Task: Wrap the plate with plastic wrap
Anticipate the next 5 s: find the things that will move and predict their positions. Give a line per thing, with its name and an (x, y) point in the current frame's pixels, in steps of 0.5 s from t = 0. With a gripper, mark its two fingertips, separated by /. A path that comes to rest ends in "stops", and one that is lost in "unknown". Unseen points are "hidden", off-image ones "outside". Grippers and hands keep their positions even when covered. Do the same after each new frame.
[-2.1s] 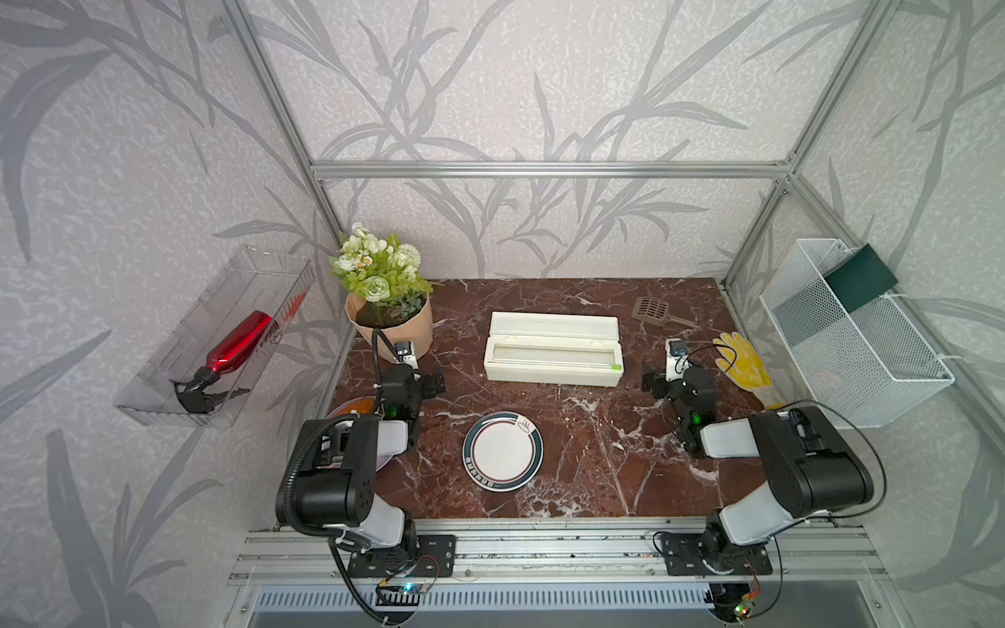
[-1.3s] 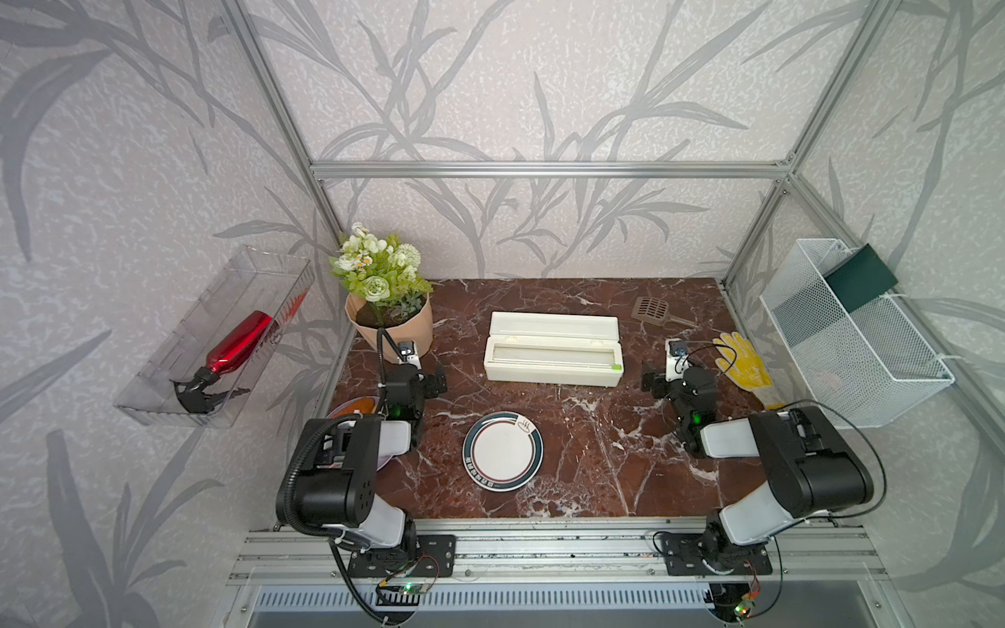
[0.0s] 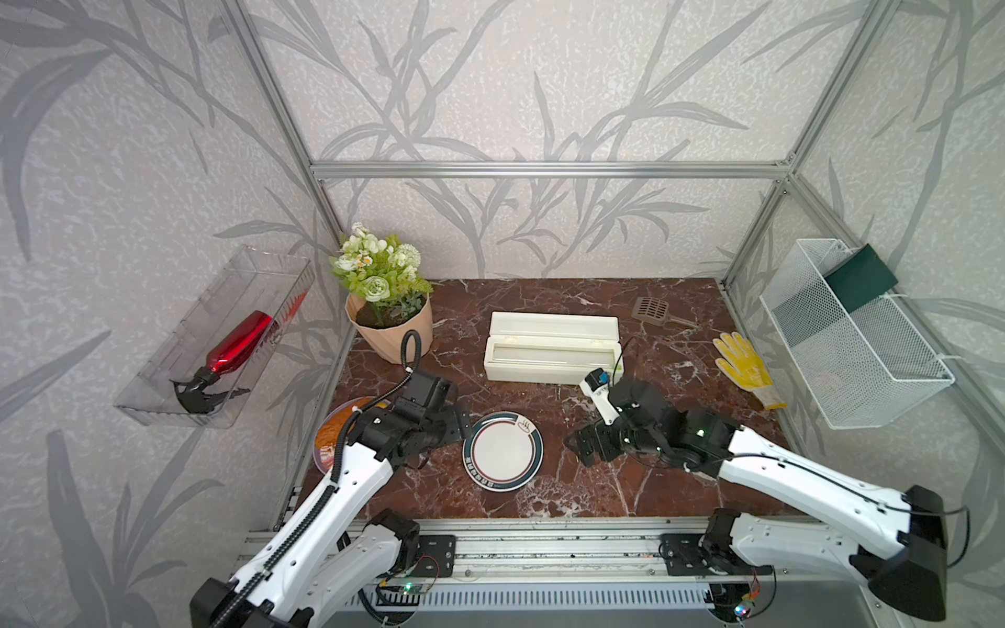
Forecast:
white plate with dark rim: (502, 451) (502, 451) (502, 451) (507, 449) (531, 438) (548, 431) stops
robot's left gripper: (429, 434)/(468, 420) (453, 461)/(479, 446) (455, 464)/(474, 453) (467, 457)/(478, 452) (492, 445)/(500, 441) (512, 424)/(520, 422) (497, 412)/(520, 406) (480, 365)/(505, 358) (490, 343)/(511, 338) (494, 356)/(515, 351) (498, 368)/(514, 353)
robot's right gripper: (566, 439)/(599, 421) (537, 451)/(563, 447) (531, 446)/(550, 446) (534, 444)/(544, 444) (559, 435)/(567, 436) (581, 421)/(588, 422) (599, 403)/(611, 407) (617, 375)/(624, 378) (622, 364)/(630, 367) (603, 346)/(615, 348) (606, 349)/(618, 352)

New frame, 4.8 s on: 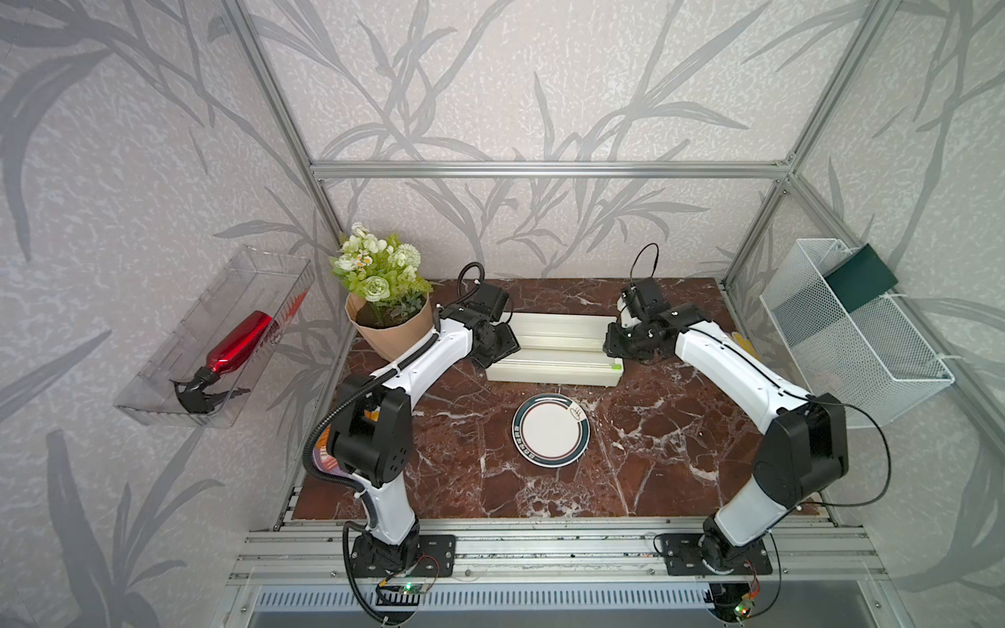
robot's left gripper: (491, 361)/(513, 348) (502, 363)/(515, 349) (505, 359)/(516, 346) (505, 356)/(513, 347) (510, 348)/(511, 347) (510, 344)/(510, 343) (512, 333)/(513, 332) stops
robot's right gripper: (604, 348)/(616, 350) (607, 353)/(619, 356) (606, 355)/(618, 358) (607, 355)/(620, 357) (606, 353)/(618, 356) (597, 352)/(609, 356) (595, 345)/(607, 349) (591, 348)/(604, 356) stops

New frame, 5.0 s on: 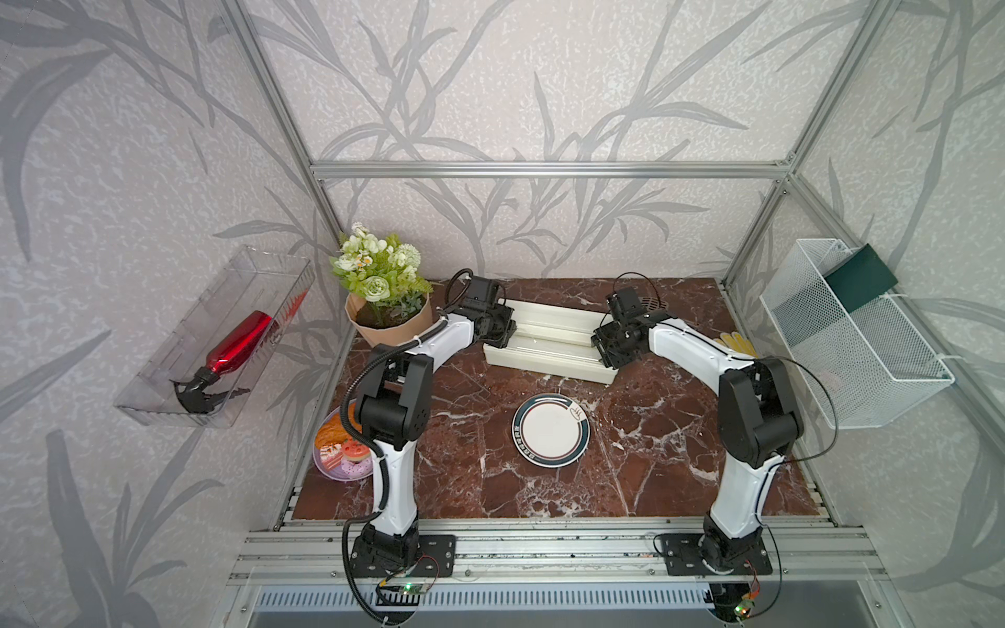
clear plastic wrap: (553, 345) (550, 342) (551, 340) (553, 337) (553, 334) (554, 331) (554, 328) (552, 326) (551, 320) (551, 313) (550, 305)
robot's left gripper: (514, 327)/(515, 326) (514, 330)/(514, 329) (513, 331)/(513, 330) (508, 327)/(508, 326) (507, 321)/(508, 320) (505, 313)/(505, 312) (500, 312)/(500, 311) (496, 310)/(496, 308) (492, 305)/(492, 304) (489, 291)/(490, 290) (487, 272)/(487, 270)
robot's right gripper: (592, 347)/(599, 360) (596, 353)/(596, 353) (600, 346)/(601, 347) (601, 337)/(601, 338) (600, 325)/(600, 325) (610, 314)/(610, 315) (608, 311)/(609, 312) (609, 308)/(610, 309) (610, 296)/(610, 297) (613, 282)/(613, 282) (617, 263)/(618, 264)

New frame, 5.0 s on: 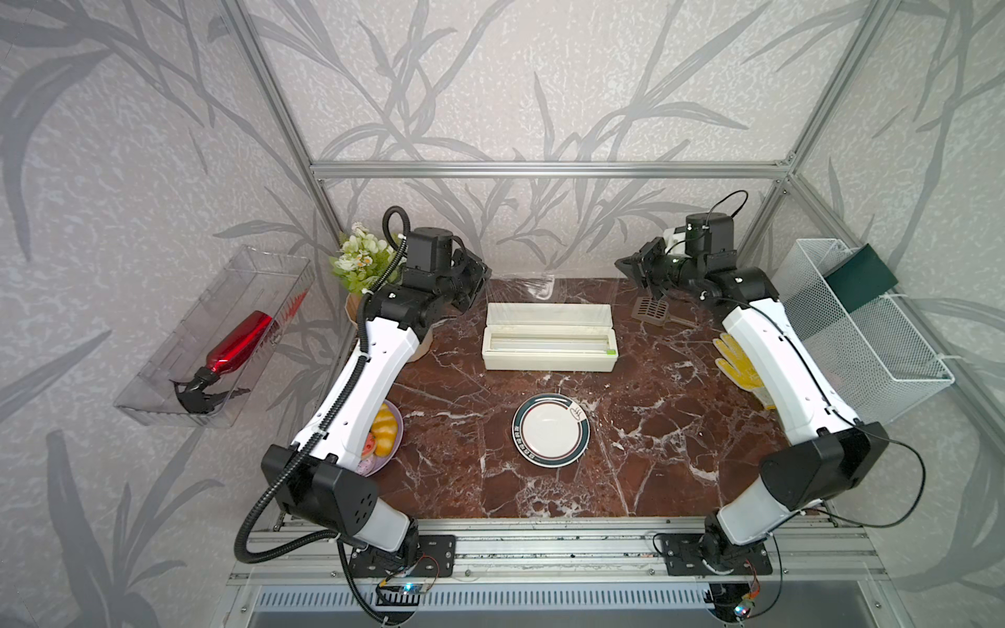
clear plastic wrap: (550, 305) (550, 297) (548, 291) (550, 297) (549, 333) (548, 368) (549, 403) (550, 425) stops
robot's left gripper: (486, 270)/(487, 268) (485, 256)/(485, 255) (479, 243)/(480, 241) (479, 248)/(479, 246) (481, 306)/(482, 305) (480, 373)/(481, 372) (482, 430)/(483, 429) (477, 478)/(478, 477) (481, 487)/(483, 486) stops
robot's right gripper: (618, 261)/(618, 262) (619, 246)/(619, 246) (620, 234)/(620, 235) (630, 246)/(630, 247) (640, 318)/(640, 318) (642, 397)/(643, 398) (640, 448)/(641, 449) (635, 482)/(636, 482) (626, 485)/(627, 486) stops

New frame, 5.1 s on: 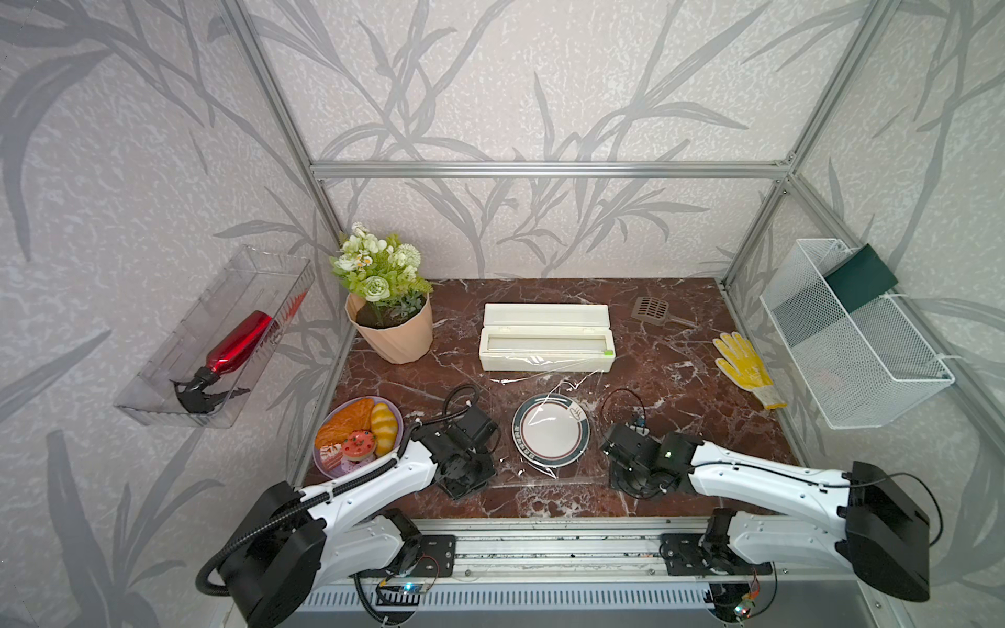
robot's left gripper: (484, 484)/(486, 483) (489, 470)/(491, 469) (491, 457)/(492, 456) (500, 446)/(501, 445) (504, 438)/(506, 438) (504, 438)/(505, 438) (504, 439)/(505, 438) (504, 439)/(505, 438) (502, 438)/(504, 437) (478, 437)/(485, 433) (499, 449)/(508, 442)
robot's right gripper: (622, 478)/(623, 478) (624, 467)/(625, 467) (617, 451)/(618, 452) (603, 438)/(604, 438) (592, 425)/(593, 425) (600, 412)/(610, 415) (582, 429)/(592, 434) (581, 431)/(590, 436) (571, 420)/(571, 421) (577, 422)/(578, 423) (579, 423)/(580, 424)

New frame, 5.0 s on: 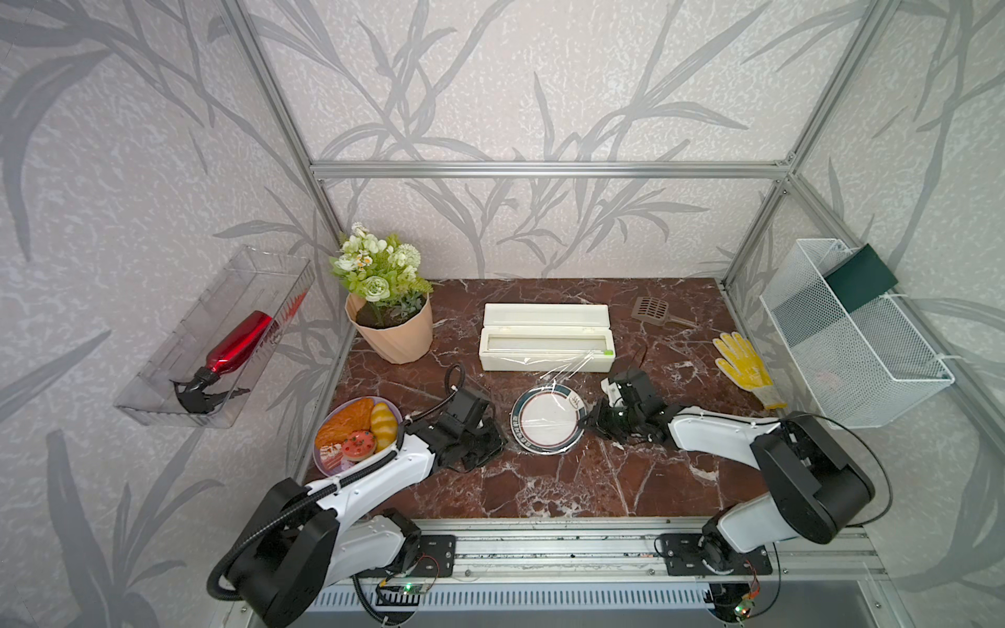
robot's left gripper: (501, 450)/(510, 443) (518, 443)/(523, 439) (516, 444)/(522, 438) (516, 445)/(523, 439) (523, 438)/(528, 433) (523, 428)/(525, 426) (514, 432)/(515, 431) stops
robot's right gripper: (579, 423)/(580, 424) (582, 426)/(583, 426) (582, 426)/(583, 426) (582, 428)/(583, 429) (582, 430)/(583, 431) (582, 426)/(583, 427) (576, 427)/(577, 428) (584, 421)/(594, 428) (589, 395)/(604, 406) (573, 391)/(581, 401) (578, 400)/(578, 400)

